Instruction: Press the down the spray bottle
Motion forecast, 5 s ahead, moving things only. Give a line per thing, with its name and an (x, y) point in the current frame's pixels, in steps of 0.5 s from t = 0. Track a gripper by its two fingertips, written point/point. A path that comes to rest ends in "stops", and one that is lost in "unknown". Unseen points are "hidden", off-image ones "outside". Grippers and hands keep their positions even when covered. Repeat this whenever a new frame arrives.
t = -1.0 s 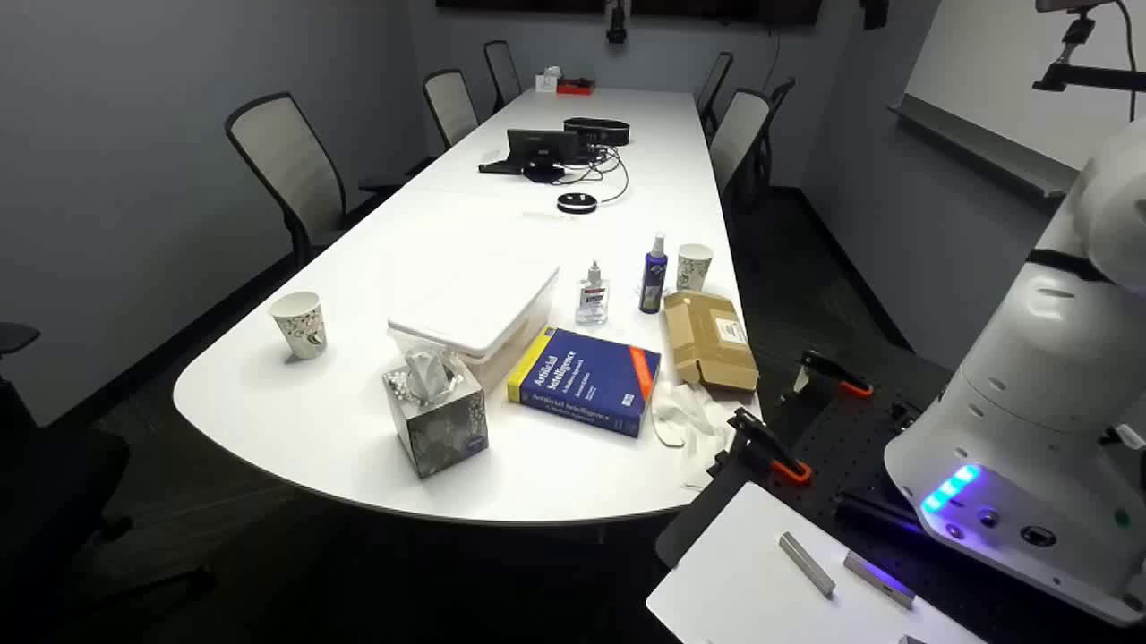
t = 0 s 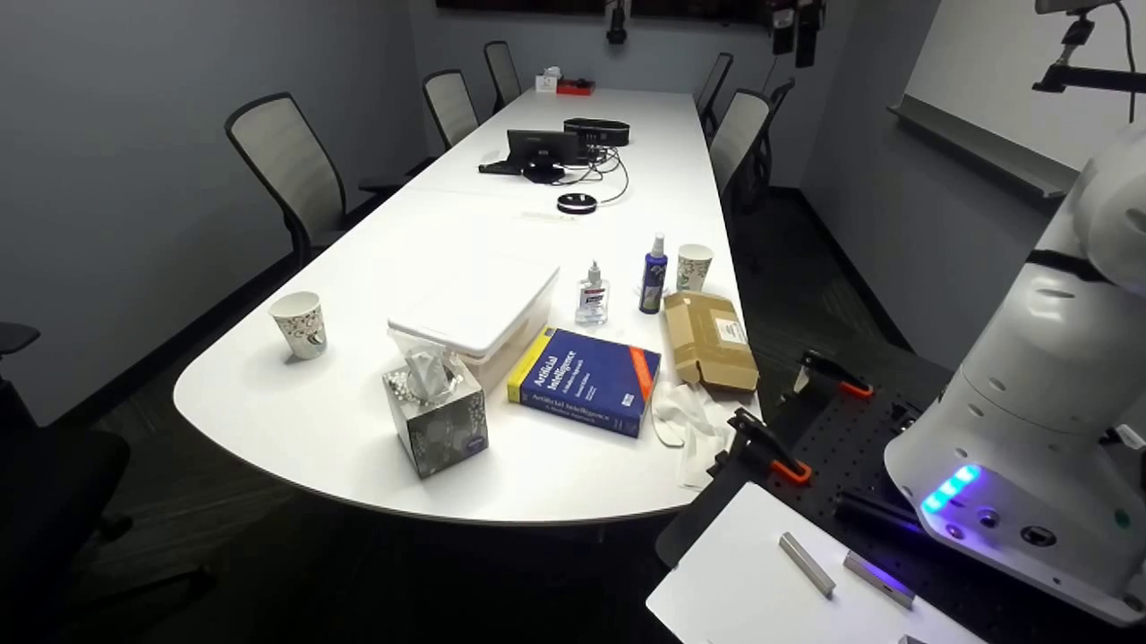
gripper: (800, 66)/(781, 53) (698, 123)/(661, 120) (645, 160)/(605, 162) (629, 186)/(590, 189) (617, 211)/(586, 214) (602, 231)/(594, 232) (599, 242)/(598, 242) (600, 251)/(599, 251) stops

